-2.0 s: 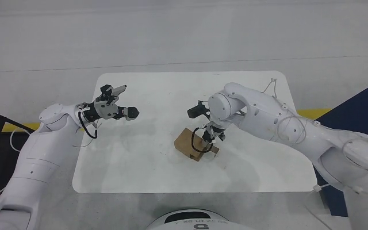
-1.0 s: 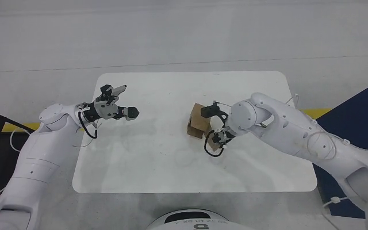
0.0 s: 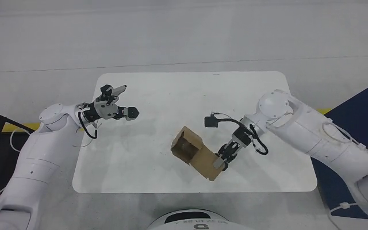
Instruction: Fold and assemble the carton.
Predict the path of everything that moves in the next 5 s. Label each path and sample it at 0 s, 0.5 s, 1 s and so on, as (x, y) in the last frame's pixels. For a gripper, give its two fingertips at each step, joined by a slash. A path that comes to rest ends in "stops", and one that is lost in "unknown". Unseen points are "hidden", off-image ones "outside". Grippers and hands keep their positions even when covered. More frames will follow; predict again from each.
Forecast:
brown cardboard carton: (195, 153) (195, 156) (194, 158) (192, 157) (195, 153) (197, 148) (201, 141) (205, 133) (202, 126) stops
robot's right gripper: (213, 168)/(213, 168) (210, 170)/(210, 170) (210, 170)/(210, 170) (201, 164)/(208, 168) (198, 135)/(210, 149) (197, 146)/(214, 147) (203, 151)/(220, 150) (217, 127)/(217, 127) (200, 116)/(216, 116) (195, 135)/(221, 135) (193, 141)/(218, 142)

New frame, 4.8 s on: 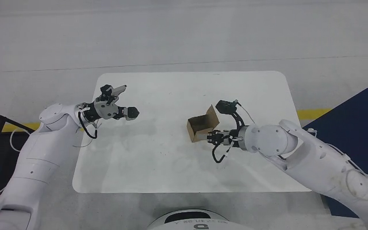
brown cardboard carton: (202, 125) (202, 125) (202, 125) (203, 126) (203, 125) (207, 119) (209, 117) (210, 117) (209, 117) (206, 117) (203, 116)
robot's left gripper: (139, 114)/(121, 83) (139, 114)/(121, 83) (139, 114)/(121, 83) (139, 114)/(121, 83) (139, 114)/(121, 83) (139, 114)/(121, 83) (157, 126)/(166, 103) (161, 131)/(180, 123) (175, 120)/(198, 119) (186, 118)/(208, 118) (197, 114)/(203, 115)
robot's right gripper: (196, 137)/(222, 137) (198, 133)/(221, 138) (200, 128)/(226, 138) (205, 131)/(217, 136) (213, 126)/(213, 126) (206, 119)/(227, 114) (206, 112)/(228, 115) (211, 110)/(229, 116) (211, 116)/(222, 120) (214, 116)/(224, 120) (214, 117)/(225, 121)

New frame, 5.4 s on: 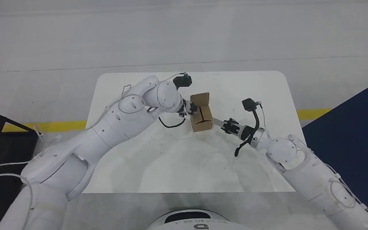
brown cardboard carton: (201, 113) (201, 113) (201, 114) (201, 117) (201, 119) (202, 120) (202, 121) (202, 120) (202, 120) (202, 120) (196, 121)
robot's left gripper: (183, 111)/(205, 112) (158, 97)/(186, 91) (171, 101)/(199, 97) (176, 107)/(204, 109) (176, 110)/(204, 114) (175, 110)/(203, 115) (176, 111)/(203, 116) (178, 109)/(206, 113) (170, 98)/(195, 93) (149, 108)/(168, 97) (144, 116)/(163, 105)
robot's right gripper: (212, 120)/(225, 123) (209, 121)/(222, 122) (200, 121)/(212, 123) (199, 122)/(211, 123) (212, 121)/(223, 123) (204, 128)/(220, 128) (204, 128)/(215, 128) (205, 128)/(217, 127) (212, 130)/(237, 125) (201, 119)/(220, 119) (172, 148)/(193, 136)

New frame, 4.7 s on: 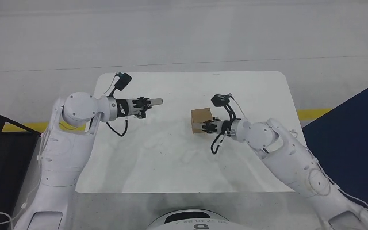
brown cardboard carton: (202, 120) (192, 122) (190, 122) (189, 122) (184, 125) stops
robot's left gripper: (144, 111)/(163, 100) (143, 116)/(162, 105) (144, 120)/(163, 110) (142, 123)/(161, 113) (131, 126)/(149, 114) (139, 121)/(164, 116) (147, 121)/(175, 120) (145, 119)/(174, 117) (148, 121)/(177, 120) stops
robot's right gripper: (192, 125)/(212, 123) (175, 138)/(196, 128) (211, 112)/(228, 114) (191, 119)/(206, 117) (180, 141)/(193, 134) (191, 123)/(201, 124) (186, 125)/(197, 127) (184, 124)/(193, 127) stops

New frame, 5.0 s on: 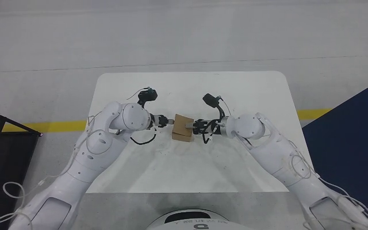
robot's left gripper: (148, 123)/(177, 122) (149, 123)/(178, 123) (147, 122)/(176, 121) (150, 121)/(179, 121) (150, 122)/(179, 122) (150, 121)/(179, 122) (147, 117)/(175, 115) (142, 119)/(167, 114) (144, 119)/(169, 113) (151, 121)/(175, 118) (166, 122)/(190, 125)
robot's right gripper: (184, 124)/(194, 127) (184, 125)/(194, 128) (186, 125)/(194, 128) (186, 125)/(194, 127) (186, 125)/(194, 127) (187, 125)/(195, 127) (192, 123)/(196, 124) (199, 125)/(200, 125) (195, 126)/(195, 127) (191, 130)/(191, 130) (212, 125)/(212, 125)

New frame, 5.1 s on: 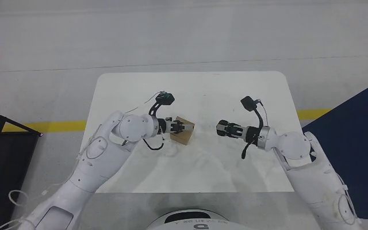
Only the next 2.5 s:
brown cardboard carton: (182, 131) (198, 132) (197, 131) (199, 126) (200, 124) (198, 122)
robot's left gripper: (171, 123)/(195, 128) (189, 119)/(211, 117) (161, 101)/(176, 90) (156, 102)/(169, 90) (154, 102)/(167, 89) (150, 102)/(163, 89)
robot's right gripper: (216, 126)/(216, 126) (212, 145)/(212, 145) (194, 156)/(194, 156) (202, 137)/(202, 137) (211, 135)/(211, 135) (202, 132)/(203, 132)

